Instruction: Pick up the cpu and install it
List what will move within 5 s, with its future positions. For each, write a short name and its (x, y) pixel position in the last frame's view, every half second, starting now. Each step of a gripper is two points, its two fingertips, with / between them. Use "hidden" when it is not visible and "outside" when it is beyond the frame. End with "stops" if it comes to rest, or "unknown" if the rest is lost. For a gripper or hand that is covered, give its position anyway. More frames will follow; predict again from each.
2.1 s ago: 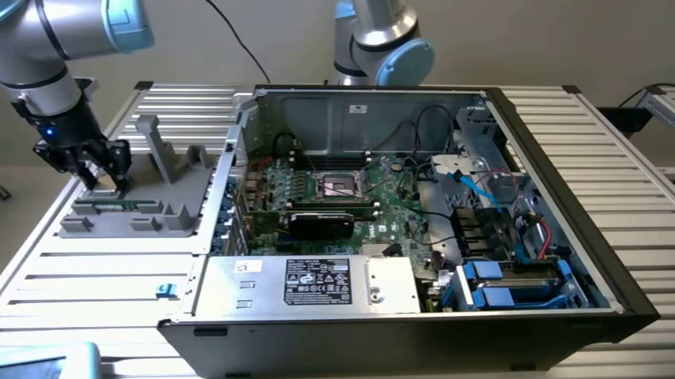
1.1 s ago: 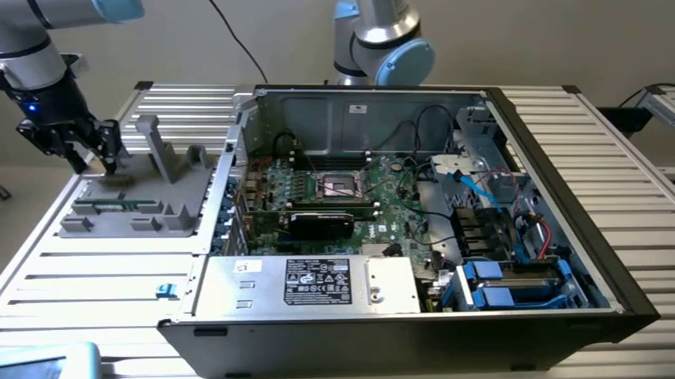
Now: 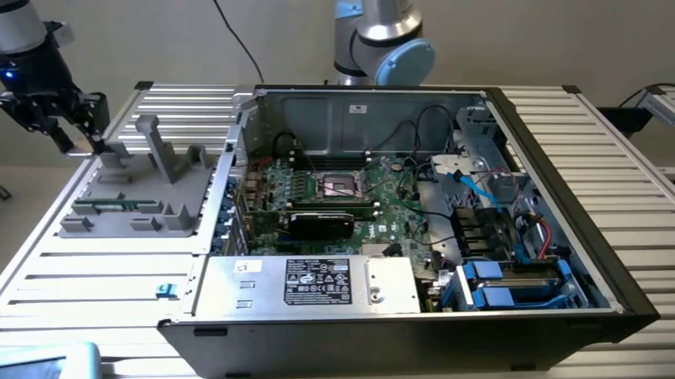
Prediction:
silver cpu chip: (82, 147) (74, 137) (69, 125) (65, 113) (70, 105) (75, 98) (80, 90) (89, 88) (99, 86) (109, 85) (119, 84)
gripper: (99, 151)/(70, 151) (93, 141)/(62, 140) (87, 130)/(56, 129) (85, 117)/(53, 116) (86, 105)/(53, 104) (92, 98)/(58, 97) (100, 94)/(66, 93) (109, 91)/(75, 90) (118, 90)/(84, 88) (128, 89)/(94, 88) (140, 88)/(106, 87)

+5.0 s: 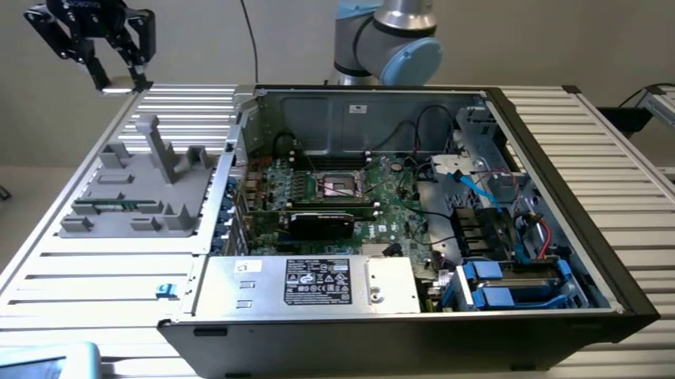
silver cpu chip: (119, 84) (133, 84) (146, 83) (160, 83) (174, 83) (187, 83) (200, 83) (212, 83) (224, 82) (235, 82) (246, 82)
gripper: (140, 88)/(106, 87) (152, 88)/(118, 87) (165, 88)/(131, 86) (179, 87)/(145, 86) (193, 87)/(159, 86) (206, 87)/(173, 85) (218, 87)/(185, 85) (231, 87)/(198, 86) (242, 87)/(209, 86) (254, 87)/(221, 86) (265, 87)/(233, 86)

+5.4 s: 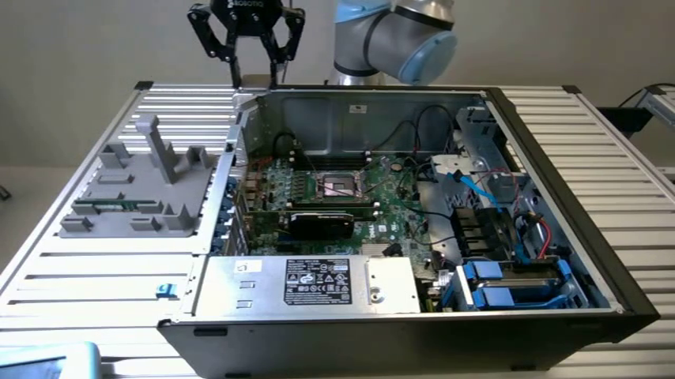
silver cpu chip: (255, 82) (264, 83) (273, 83) (282, 83) (292, 84) (302, 84) (311, 84) (319, 84) (326, 85) (331, 86) (334, 86)
gripper: (272, 87)/(240, 86) (281, 87)/(249, 86) (290, 87)/(257, 86) (299, 88)/(266, 86) (308, 88)/(276, 87) (318, 88)/(286, 87) (327, 88)/(295, 87) (335, 88)/(303, 87) (342, 89)/(310, 87) (349, 90)/(317, 88) (351, 91)/(319, 90)

